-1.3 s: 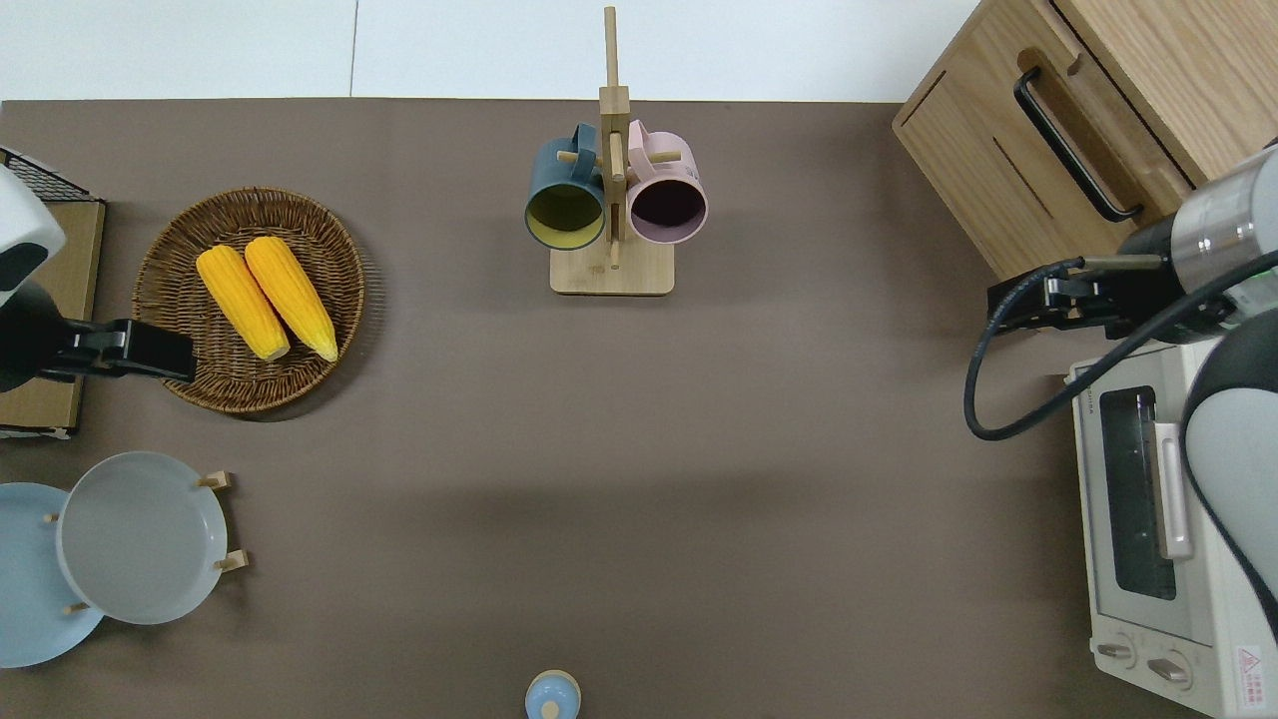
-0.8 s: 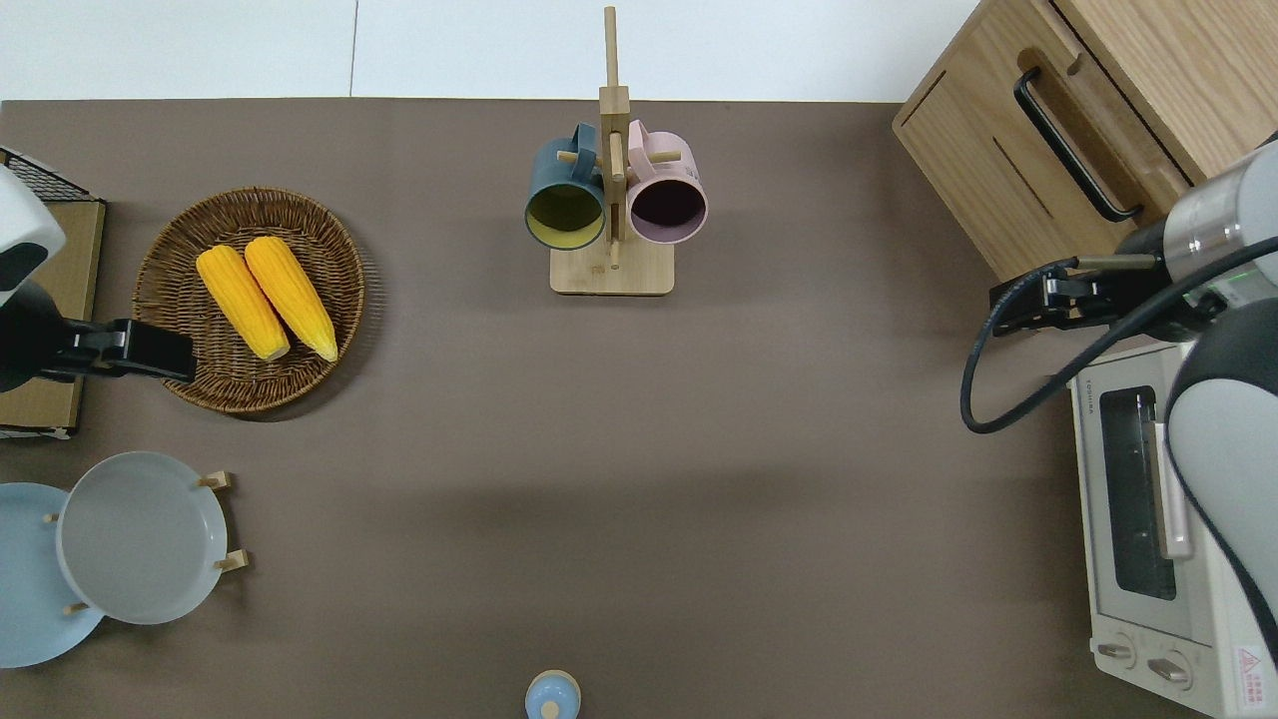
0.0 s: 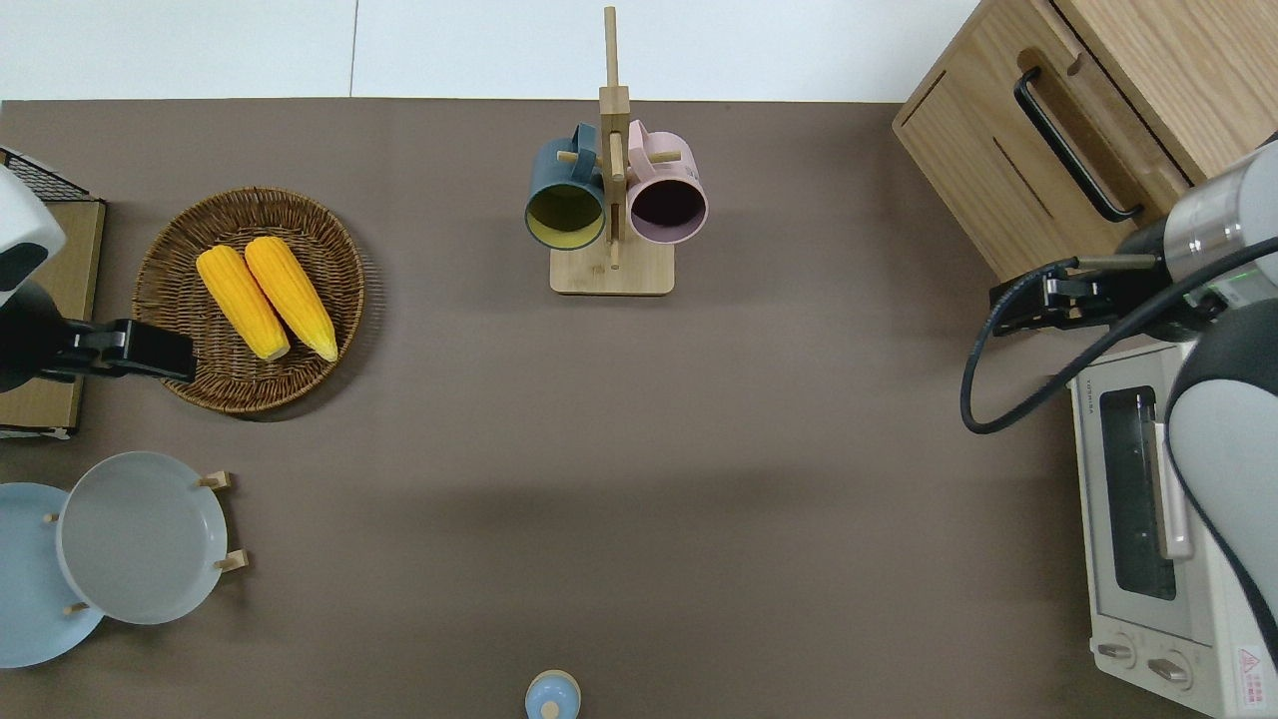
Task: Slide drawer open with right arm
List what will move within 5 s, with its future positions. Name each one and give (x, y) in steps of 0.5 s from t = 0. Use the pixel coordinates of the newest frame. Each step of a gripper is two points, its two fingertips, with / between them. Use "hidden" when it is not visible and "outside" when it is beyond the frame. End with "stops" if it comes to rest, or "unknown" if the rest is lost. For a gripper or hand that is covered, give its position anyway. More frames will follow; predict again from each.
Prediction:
wooden drawer with black handle: (1212, 76) (1212, 76) (1212, 76) (1212, 76) (1212, 76) (1212, 76) (1212, 76) (1190, 88) (1124, 124) (1048, 167) (1019, 185)
right gripper: (992, 294)/(994, 320) (962, 295)/(964, 319) (931, 296)/(934, 318) (1010, 207)/(1008, 223) (1077, 143)/(1071, 155) (1101, 146)/(1095, 158) (1093, 150)/(1087, 160) (1065, 164)/(1060, 174) (996, 202)/(992, 212) (918, 243)/(914, 253) (889, 261)/(885, 271)

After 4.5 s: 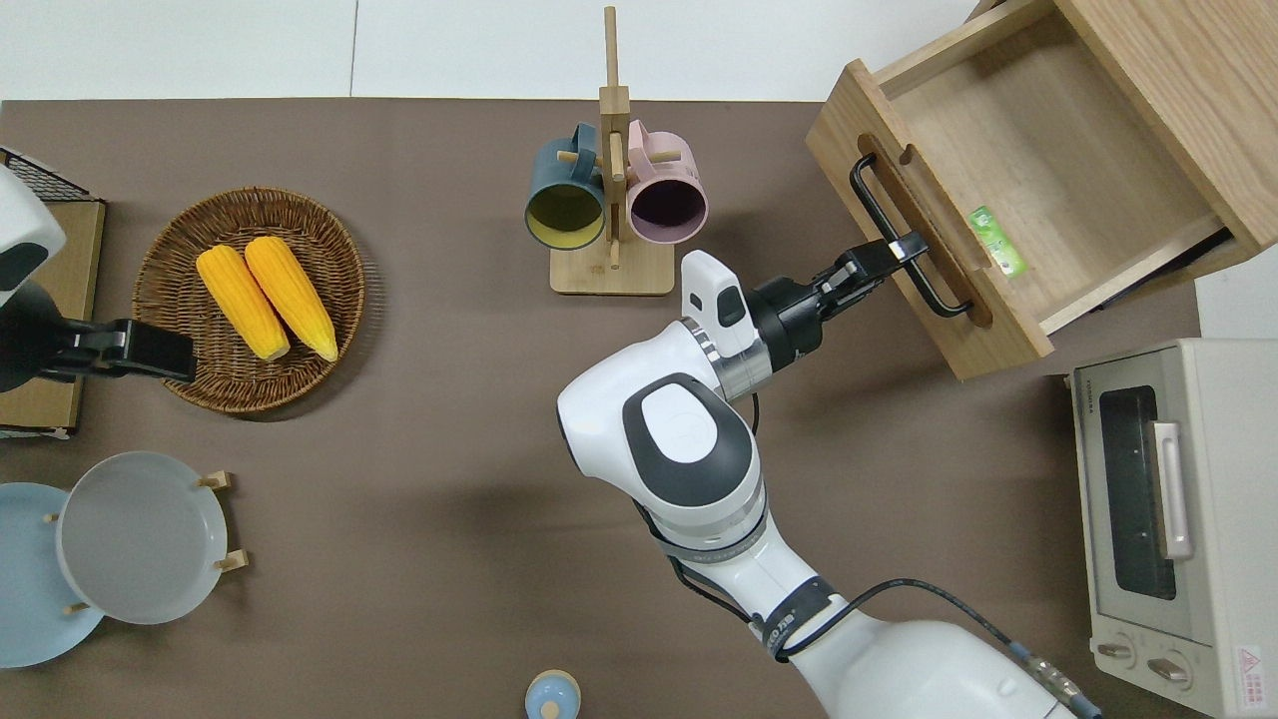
wooden drawer with black handle: (1050, 166) (1019, 184) (1006, 192) stops
right gripper: (921, 242)/(917, 252) (890, 260)/(886, 270) (877, 268)/(873, 278) (868, 259)/(864, 269) (859, 257)/(856, 267) (830, 294)/(830, 306) (824, 345)/(827, 362) (808, 359)/(812, 381) (836, 340)/(840, 364) (944, 309)/(946, 336) (1000, 300)/(1002, 328)

